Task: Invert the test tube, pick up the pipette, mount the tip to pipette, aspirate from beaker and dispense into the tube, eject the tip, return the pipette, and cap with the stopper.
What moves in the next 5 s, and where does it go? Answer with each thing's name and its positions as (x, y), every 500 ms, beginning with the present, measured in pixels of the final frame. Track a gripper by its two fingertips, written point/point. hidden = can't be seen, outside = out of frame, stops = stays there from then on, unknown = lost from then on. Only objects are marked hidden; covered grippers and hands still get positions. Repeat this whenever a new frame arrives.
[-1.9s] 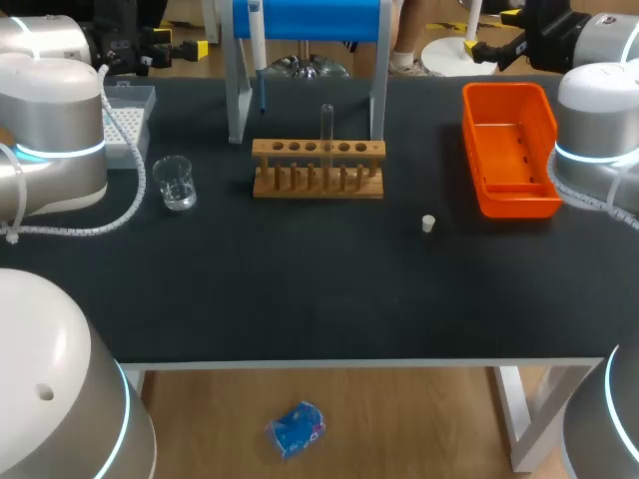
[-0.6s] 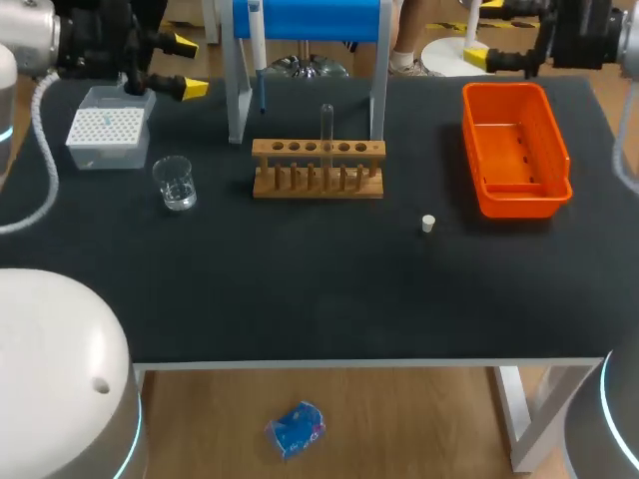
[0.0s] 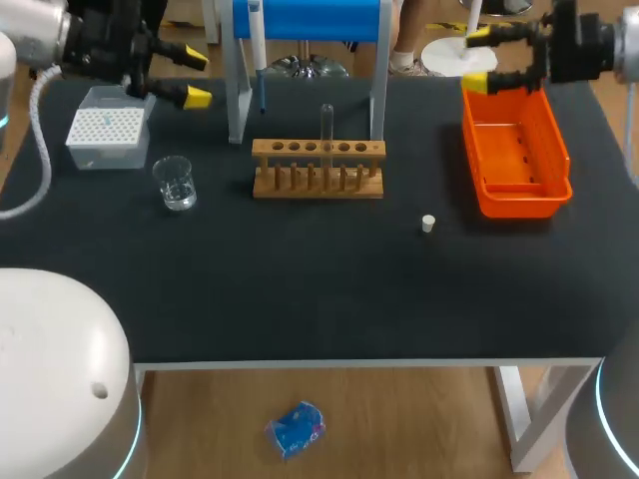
robot's left gripper: (207, 64)/(209, 95) (231, 91)/(236, 122) stops
robot's right gripper: (459, 78)/(462, 43) (419, 128)/(417, 99) (413, 126)/(407, 98) (376, 134)/(371, 103) (369, 138)/(364, 105) (351, 138)/(345, 103) (323, 135)/(316, 105) (312, 128)/(308, 113) (311, 126)/(309, 119) (312, 124)/(311, 117) (313, 120)/(312, 112)

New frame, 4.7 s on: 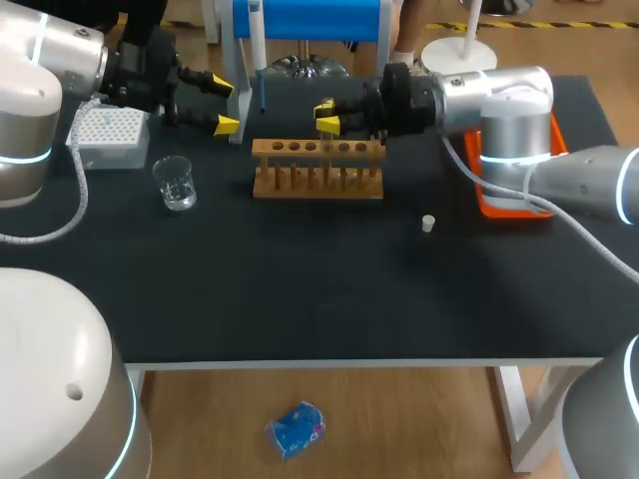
clear glass test tube: (327, 139) (328, 132) (329, 122) (329, 111) (334, 113) (342, 124) (352, 123) (362, 122) (360, 124) (350, 129) (342, 132)
robot's left gripper: (233, 92)/(238, 123) (233, 92)/(238, 123) (233, 92)/(238, 123) (233, 92)/(238, 123) (233, 92)/(238, 123) (233, 92)/(238, 123) (241, 75)/(243, 125) (250, 81)/(250, 139) (254, 91)/(251, 144) (279, 123)/(271, 158) (315, 142)/(307, 177)
robot's right gripper: (313, 123)/(311, 115) (315, 115)/(313, 107) (315, 105)/(313, 97) (316, 91)/(314, 83) (320, 83)/(318, 76) (328, 87)/(326, 84) (342, 74)/(339, 76) (343, 71)/(341, 79) (341, 74)/(340, 83) (327, 85)/(326, 95) (320, 88)/(320, 97)

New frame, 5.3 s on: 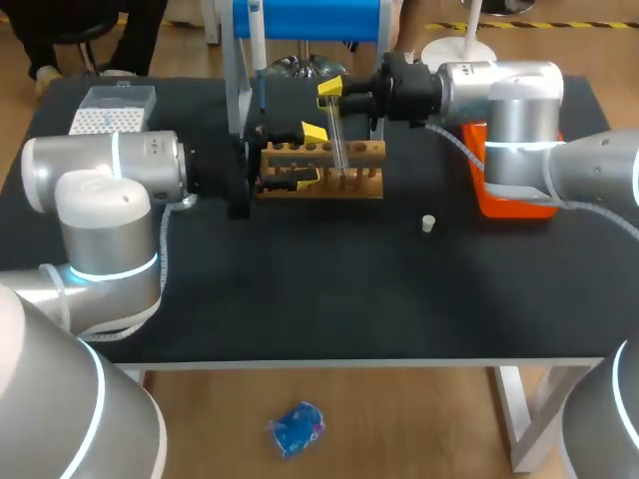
clear glass test tube: (336, 135) (332, 135) (331, 137) (332, 139) (330, 138) (321, 135) (305, 129) (300, 117) (307, 103) (322, 103) (327, 102)
robot's left gripper: (327, 141)/(320, 176) (345, 139)/(337, 174) (348, 138)/(342, 168) (348, 143)/(343, 163) (345, 148)/(343, 157) (333, 137)/(332, 147) (313, 120)/(312, 132) (305, 112)/(303, 124) (322, 93)/(322, 105) (339, 87)/(340, 98) (340, 88)/(341, 99)
robot's right gripper: (314, 91)/(314, 100) (308, 92)/(308, 101) (305, 94)/(305, 103) (306, 98)/(306, 107) (305, 99)/(305, 108) (320, 80)/(318, 104) (354, 81)/(353, 90) (357, 99)/(356, 91) (378, 129)/(375, 100) (391, 146)/(386, 114) (395, 152)/(390, 118)

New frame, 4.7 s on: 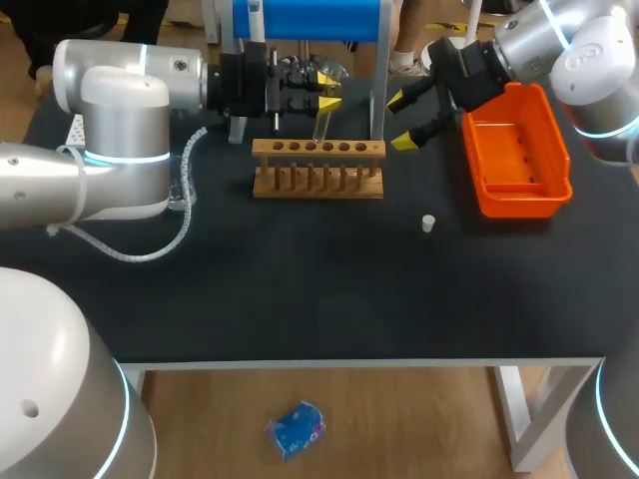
clear glass test tube: (326, 102) (327, 102) (332, 105) (329, 103) (326, 103) (326, 104) (328, 105) (330, 107) (331, 110) (330, 118) (329, 126)
robot's left gripper: (340, 88)/(341, 99) (341, 87)/(342, 98) (345, 87)/(346, 96) (341, 81)/(342, 90) (337, 83)/(338, 92) (339, 86)/(340, 95) (342, 84)/(343, 93) (342, 90)/(343, 99) (342, 94)/(343, 103) (342, 101)/(343, 109) (340, 109)/(341, 118)
robot's right gripper: (391, 146)/(386, 114) (397, 157)/(391, 121) (395, 161)/(388, 125) stops

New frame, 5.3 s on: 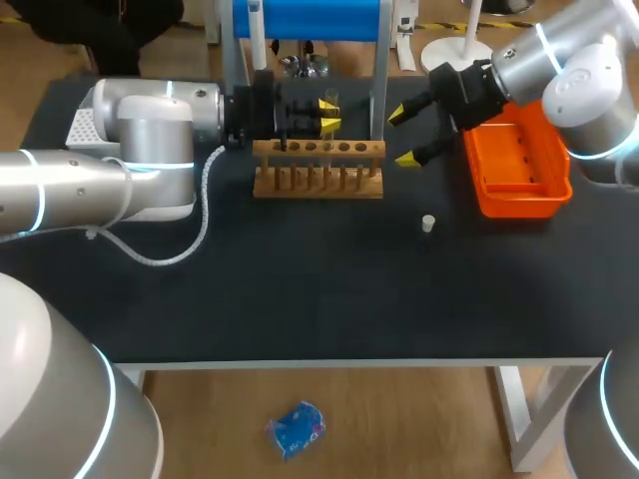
robot's left gripper: (339, 112)/(340, 120) (338, 115)/(339, 123) (336, 111)/(339, 127) (307, 97)/(317, 130) (261, 92)/(277, 123) (242, 93)/(264, 125) (229, 95)/(254, 124) (174, 103)/(204, 126) (170, 107)/(201, 131) (132, 111)/(165, 128) (104, 123)/(139, 139)
robot's right gripper: (395, 163)/(388, 127) (395, 163)/(388, 127) (395, 163)/(388, 127) (395, 163)/(388, 127) (395, 163)/(388, 127) (395, 163)/(388, 127) (393, 160)/(388, 124) (394, 175)/(388, 136) (397, 182)/(391, 143) (388, 219)/(376, 179) (389, 245)/(375, 204)

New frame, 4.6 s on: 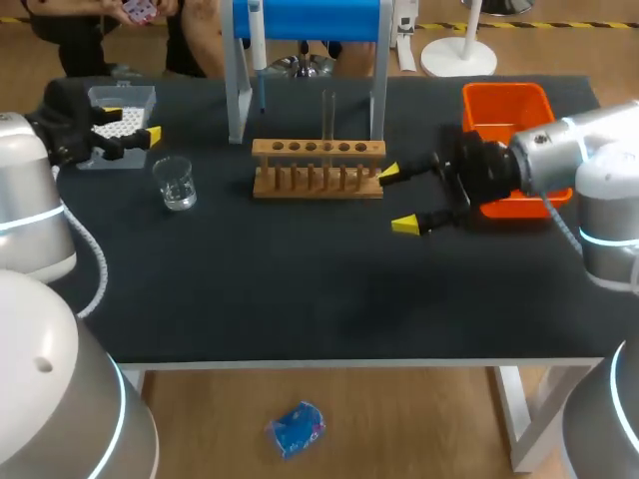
robot's left gripper: (124, 113)/(157, 130) (102, 121)/(137, 137) (90, 116)/(124, 131) (93, 113)/(127, 127) (91, 112)/(125, 126) (99, 109)/(119, 118) (103, 110)/(118, 116) (104, 113)/(118, 118) (105, 115)/(116, 119) stops
robot's right gripper: (388, 225)/(375, 185) (389, 245)/(375, 205) stops

